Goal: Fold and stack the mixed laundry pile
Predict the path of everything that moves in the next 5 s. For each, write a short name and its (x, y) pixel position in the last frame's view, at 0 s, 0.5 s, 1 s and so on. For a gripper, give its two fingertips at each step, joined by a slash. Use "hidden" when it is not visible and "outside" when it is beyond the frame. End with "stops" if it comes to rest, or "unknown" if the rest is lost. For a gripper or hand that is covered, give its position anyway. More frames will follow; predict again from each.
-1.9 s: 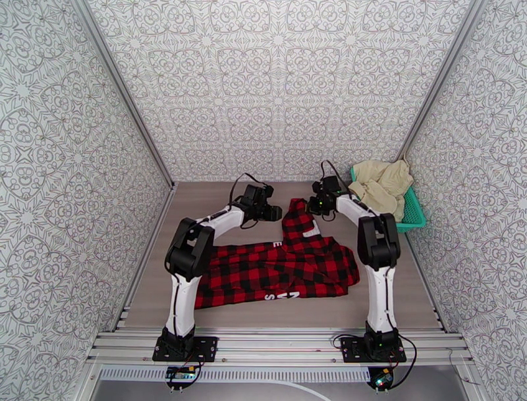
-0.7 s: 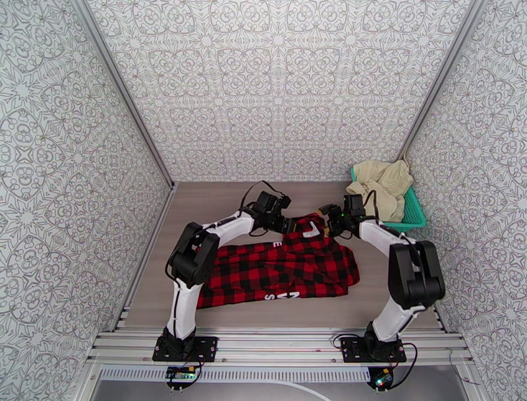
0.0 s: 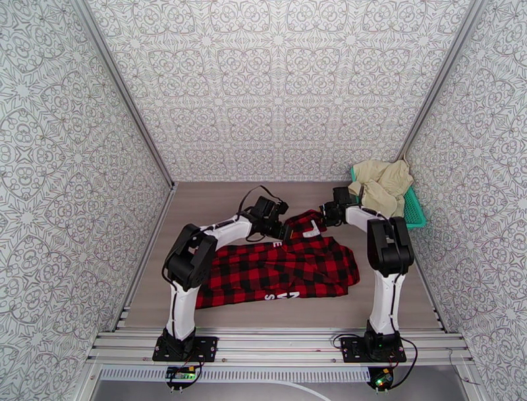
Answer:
left gripper: (291, 232)/(289, 237) (289, 234)/(287, 238) (287, 236)/(285, 241) (284, 238)/(283, 243) (290, 243)/(288, 248) (301, 251)/(298, 254) (312, 258)/(308, 260) (294, 258)/(291, 262) (269, 257)/(267, 262) (257, 264)/(256, 270) (259, 275)/(257, 281)
right gripper: (320, 209)/(322, 224) (321, 198)/(324, 203) (315, 223)/(317, 228) (309, 248)/(311, 253) (312, 255)/(315, 262) (321, 252)/(327, 261) (330, 249)/(339, 259) stops

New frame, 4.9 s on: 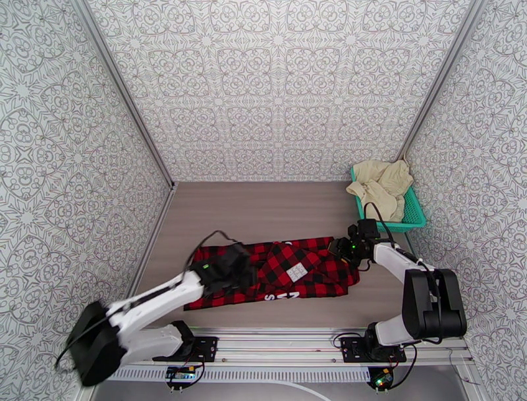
left gripper: (256, 275)/(254, 281) (271, 276)/(266, 280) (267, 275)/(262, 278) (262, 266)/(258, 269) (255, 227)/(253, 231) (251, 207)/(250, 212) (253, 210)/(251, 213) (254, 201)/(253, 204) (253, 199)/(251, 203) (244, 220)/(245, 226) (239, 225)/(241, 230)
right gripper: (329, 248)/(343, 261) (328, 248)/(343, 261) (328, 248)/(343, 261) (328, 246)/(342, 259) (327, 239)/(341, 252) (318, 229)/(327, 239) (293, 210)/(293, 224) (273, 198)/(271, 214) (268, 201)/(268, 205) (262, 218)/(263, 223) (253, 227)/(255, 232)

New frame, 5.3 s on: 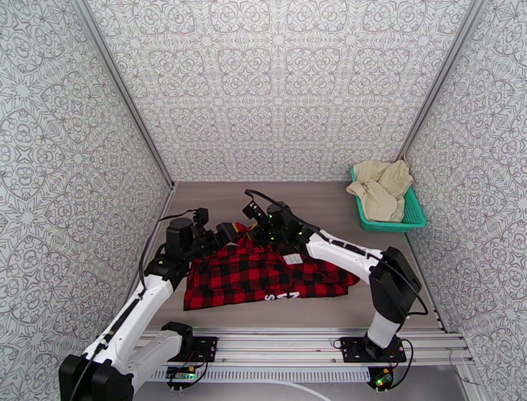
left gripper: (236, 228)/(239, 232) (233, 234)/(236, 238) (225, 241)/(226, 245) (225, 240)/(227, 244) (226, 239)/(227, 243) (221, 239)/(223, 243) (212, 243)/(214, 247) (206, 247)/(210, 256) (230, 241)/(232, 249) (243, 249)/(243, 255) (229, 264)/(231, 270)
right gripper: (248, 233)/(250, 238) (244, 238)/(247, 243) (275, 235)/(279, 243) (298, 240)/(303, 249) (320, 244)/(328, 255) (325, 243)/(330, 251) (325, 251)/(331, 260) (326, 253)/(335, 266) (318, 244)/(327, 256) (315, 247)/(321, 255) (319, 255)/(324, 263)

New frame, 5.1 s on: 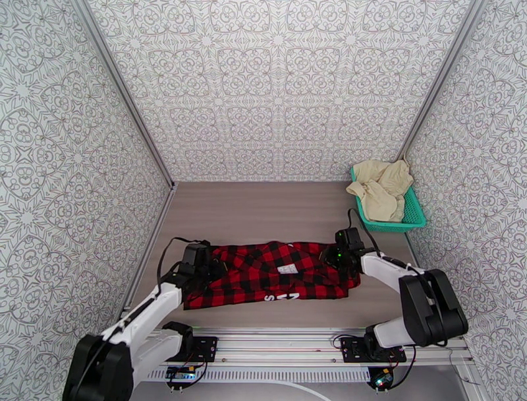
red and black plaid shirt: (271, 273) (271, 273) (271, 273) (271, 273) (271, 272) (271, 273) (271, 273) (268, 270) (259, 263) (281, 264) (281, 264)
left gripper: (226, 266)/(227, 271) (235, 245)/(236, 251) (222, 253)/(217, 256) (231, 257)/(224, 259) (225, 254)/(221, 256) (222, 286)/(218, 289) (210, 288)/(205, 290) (230, 261)/(226, 266) (230, 273)/(226, 278) (263, 278)/(263, 285) (259, 264)/(258, 271)
right gripper: (319, 256)/(324, 264) (310, 244)/(315, 253) (308, 242)/(314, 251) (307, 239)/(312, 248) (308, 240)/(314, 249) (308, 247)/(313, 254) (325, 252)/(331, 260) (315, 245)/(322, 252) (298, 219)/(305, 226) (288, 204)/(295, 210) (301, 225)/(306, 232)

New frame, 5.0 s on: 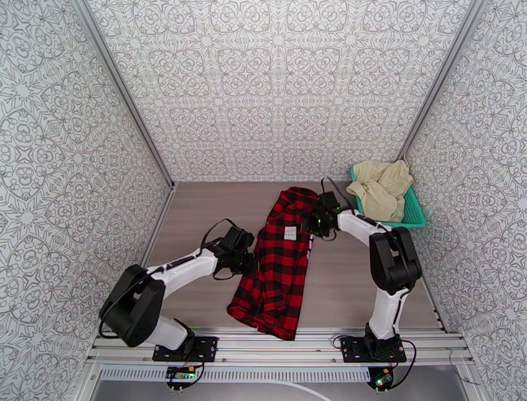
red and black plaid shirt: (281, 264) (287, 253) (288, 246) (288, 246) (288, 246) (286, 248) (285, 245) (282, 229) (280, 219) (279, 214) (278, 213)
left gripper: (259, 264)/(258, 271) (276, 284)/(274, 290) (282, 274)/(282, 280) (276, 282)/(276, 289) (278, 293)/(278, 300) (270, 298)/(271, 303) (267, 288)/(267, 293) (260, 253)/(262, 257) (258, 227)/(259, 231) (258, 212)/(257, 215) (257, 201)/(250, 213)
right gripper: (301, 225)/(306, 232) (296, 217)/(301, 223) (297, 214)/(302, 220) (317, 247)/(324, 254) (322, 278)/(333, 289) (320, 293)/(331, 302) (320, 286)/(324, 290) (312, 243)/(315, 247) (304, 220)/(308, 223) (298, 209)/(302, 213) (294, 203)/(303, 214)

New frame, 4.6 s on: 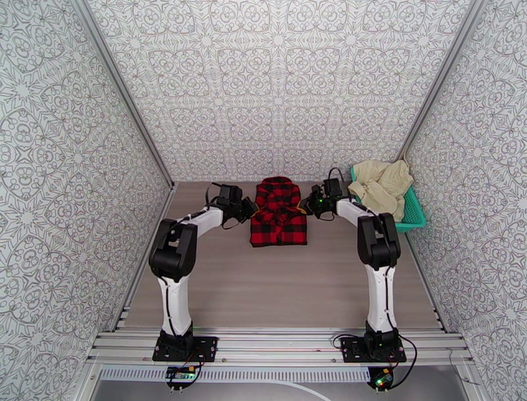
left gripper: (258, 209)/(256, 212) (257, 199)/(249, 213) (254, 195)/(252, 202) (268, 214)/(268, 219) (270, 205)/(270, 211) (270, 201)/(270, 207) (275, 213)/(275, 219) (281, 225)/(281, 231) (270, 223)/(270, 229) (257, 238)/(258, 243) (255, 237)/(256, 241)
right gripper: (297, 207)/(301, 210) (293, 202)/(303, 215) (301, 196)/(308, 205) (287, 210)/(292, 217) (286, 198)/(292, 206) (295, 196)/(302, 207) (294, 213)/(301, 222) (293, 230)/(301, 237) (300, 231)/(310, 243) (298, 235)/(306, 250) (297, 238)/(302, 245)

